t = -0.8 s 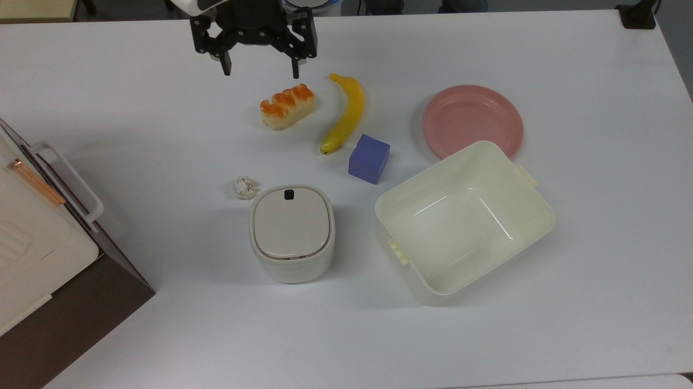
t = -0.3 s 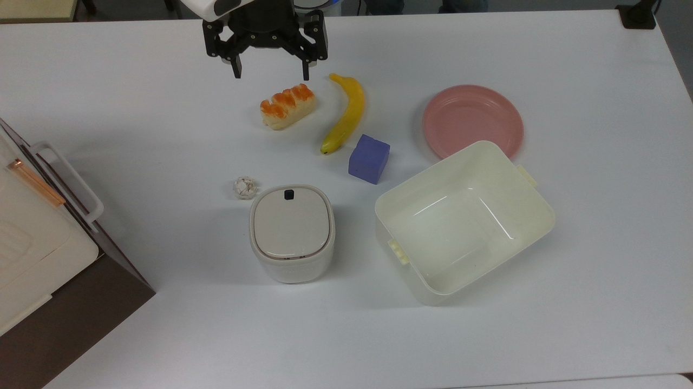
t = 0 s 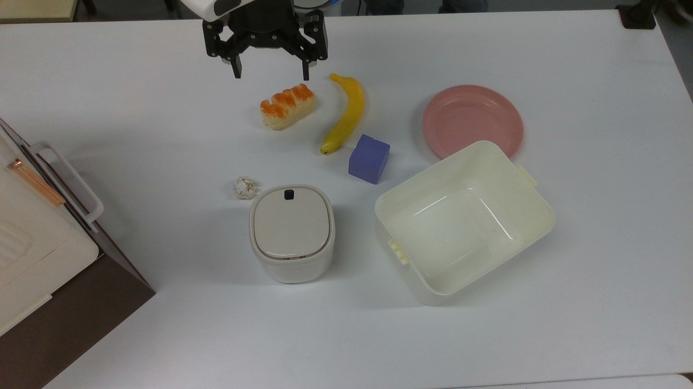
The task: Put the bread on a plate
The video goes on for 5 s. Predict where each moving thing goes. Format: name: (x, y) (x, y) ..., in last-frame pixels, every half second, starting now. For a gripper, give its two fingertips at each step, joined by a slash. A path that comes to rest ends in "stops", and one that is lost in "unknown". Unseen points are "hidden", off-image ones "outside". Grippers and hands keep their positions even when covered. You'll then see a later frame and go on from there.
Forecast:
bread with orange-brown crust: (288, 107) (288, 107) (288, 107) (288, 107) (288, 107) (288, 107) (288, 107) (288, 107) (288, 107) (286, 100) (339, 91)
gripper: (241, 72)/(302, 73) (239, 72)/(301, 74) (234, 73)/(295, 75) (240, 79)/(300, 81) (241, 81)/(299, 82) (247, 91)/(299, 91) (234, 73)/(280, 88) (245, 76)/(285, 97) (264, 103)/(300, 124) (276, 116)/(295, 125) (315, 105)/(320, 107)

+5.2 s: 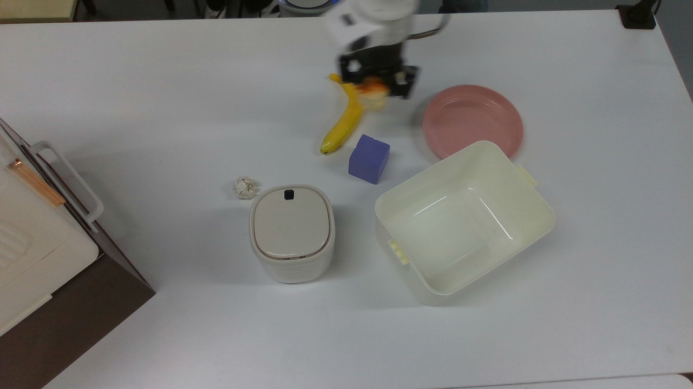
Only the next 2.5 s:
bread with orange-brown crust: (376, 88) (448, 111) (470, 131) stops
pink plate: (473, 124) (474, 125) (479, 127) (486, 128) stops
gripper: (368, 101)/(379, 104) (446, 122)/(463, 126) (454, 134)/(496, 144) (433, 126)/(478, 139) (353, 73)/(406, 84) (245, 55)/(301, 63)

